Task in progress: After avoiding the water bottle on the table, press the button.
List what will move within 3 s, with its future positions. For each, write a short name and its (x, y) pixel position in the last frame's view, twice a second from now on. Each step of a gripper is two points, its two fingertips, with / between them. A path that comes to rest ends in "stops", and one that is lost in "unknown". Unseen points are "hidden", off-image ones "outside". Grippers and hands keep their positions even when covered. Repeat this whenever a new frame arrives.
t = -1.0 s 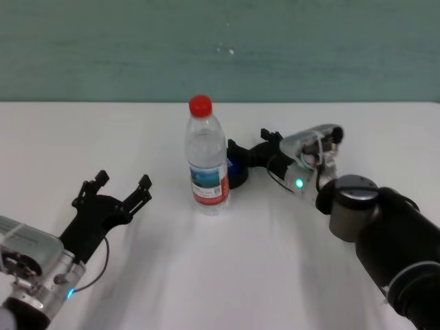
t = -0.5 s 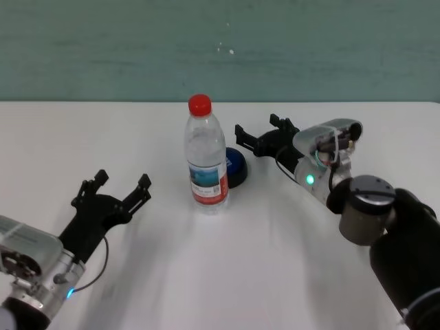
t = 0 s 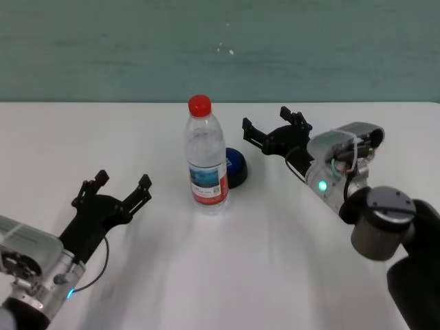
robot's right gripper: (242, 120)/(277, 109) (251, 126)/(290, 115) (258, 135)/(298, 123) (259, 151)/(301, 139) (258, 167)/(299, 155) stops

